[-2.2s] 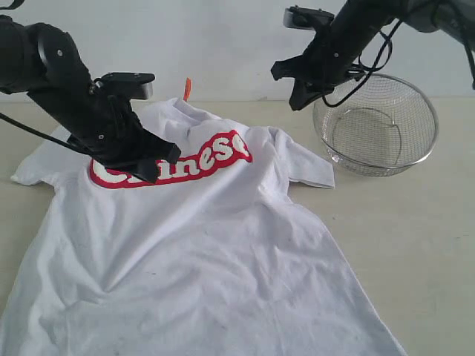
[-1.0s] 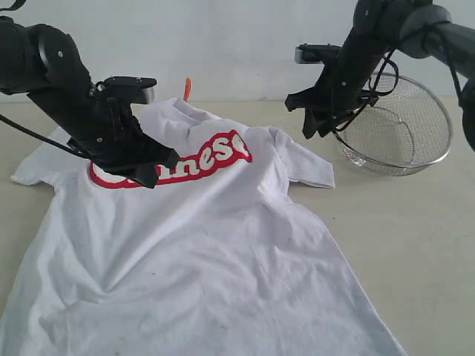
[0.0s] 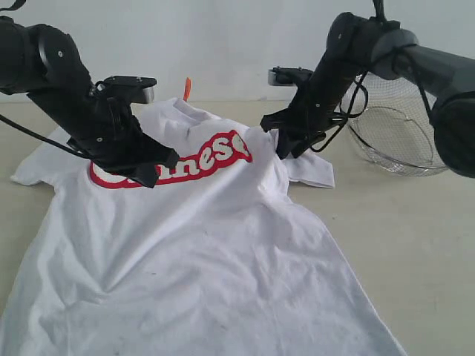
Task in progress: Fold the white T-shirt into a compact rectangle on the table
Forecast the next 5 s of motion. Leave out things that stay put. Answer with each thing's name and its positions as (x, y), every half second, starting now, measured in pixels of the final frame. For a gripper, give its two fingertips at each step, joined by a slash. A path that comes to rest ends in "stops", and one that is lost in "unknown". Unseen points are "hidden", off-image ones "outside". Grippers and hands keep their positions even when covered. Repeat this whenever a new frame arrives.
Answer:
robot's left gripper: (152, 184)/(154, 184) (152, 184)/(154, 184) (152, 184)/(154, 184) (151, 185)/(154, 186) (151, 186)/(154, 187) (151, 186)/(154, 187) (168, 159)/(171, 159) (176, 153)/(178, 154) (174, 157)/(176, 157) stops
robot's right gripper: (277, 156)/(291, 155) (273, 163)/(287, 162) (286, 148)/(286, 148) (298, 134)/(298, 134) (297, 109)/(297, 109) (291, 113)/(292, 113) (243, 124)/(262, 122) (218, 151)/(240, 146) (225, 150)/(226, 149) (193, 161)/(222, 160) (267, 118)/(293, 124)

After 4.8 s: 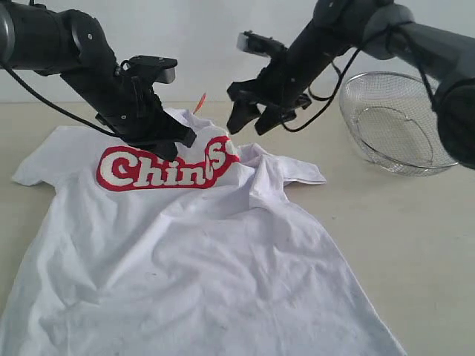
wire mesh basket: (405, 125) (408, 125) (406, 126) (405, 128) (405, 128) (409, 128) (413, 127) stops
robot's right gripper: (225, 133)/(251, 134) (287, 156)/(314, 161) (289, 164)/(315, 166) (291, 154)/(318, 153) (282, 153)/(284, 153) (300, 168)/(300, 168) (327, 163)/(327, 163) (334, 153)/(334, 153) (293, 154)/(315, 152) (292, 164)/(314, 162) (297, 170)/(309, 169)

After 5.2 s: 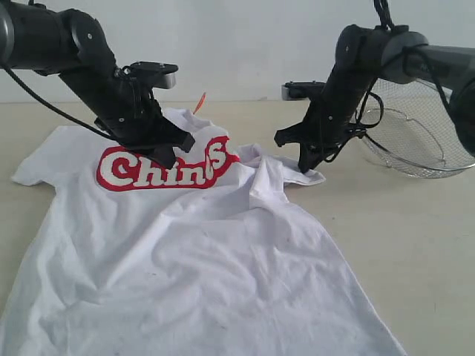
robot's left gripper: (170, 165)/(172, 165) (151, 114)/(153, 115) (143, 112)/(146, 113) (130, 107)/(133, 107) (127, 100)/(130, 101) (127, 100)/(130, 101) (56, 74)/(60, 74) outside outside stops
robot's right gripper: (303, 170)/(303, 170) (267, 124)/(267, 124) (202, 136)/(202, 136) (142, 183)/(142, 183) (109, 233)/(144, 221) (171, 170)/(200, 167) (193, 156)/(220, 155) (183, 178)/(207, 177) (185, 176)/(207, 174) (216, 138)/(238, 141) (209, 139)/(235, 143)

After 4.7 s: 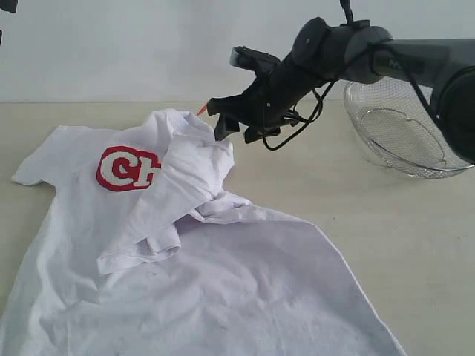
robot's left gripper: outside outside outside/(0, 39) outside/(0, 39) outside/(0, 44) outside/(2, 44) (4, 43)/(7, 43) (13, 45)/(17, 44) stops
robot's right gripper: (215, 138)/(242, 141) (212, 141)/(230, 144) (222, 127)/(223, 127) (232, 97)/(233, 97) (226, 94)/(248, 95) (249, 101)/(276, 107) (227, 85)/(250, 96) (187, 217)/(217, 231) (153, 233)/(179, 251) (158, 226)/(184, 242) (164, 235)/(191, 250)

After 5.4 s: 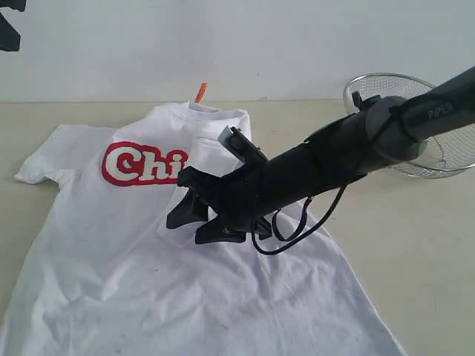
robot's right gripper: (164, 223)/(191, 238) (147, 231)/(173, 247) (153, 219)/(156, 221) (184, 194)/(184, 194) (250, 126)/(250, 126) (271, 123)/(272, 123) (307, 118)/(308, 118) (316, 108)/(318, 109) (306, 76)/(334, 83) (282, 128)/(283, 128) (297, 152)/(297, 152)

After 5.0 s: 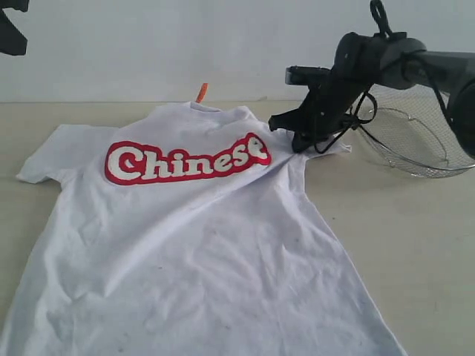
robot's right gripper: (299, 151)/(299, 151) (278, 99)/(278, 99) (263, 116)/(263, 116) (265, 119)/(265, 119) (266, 144)/(266, 144) (265, 153)/(265, 153) (245, 128)/(245, 128) (244, 111)/(244, 111) (246, 126)/(246, 126) (250, 124)/(250, 124) (256, 118)/(256, 118)

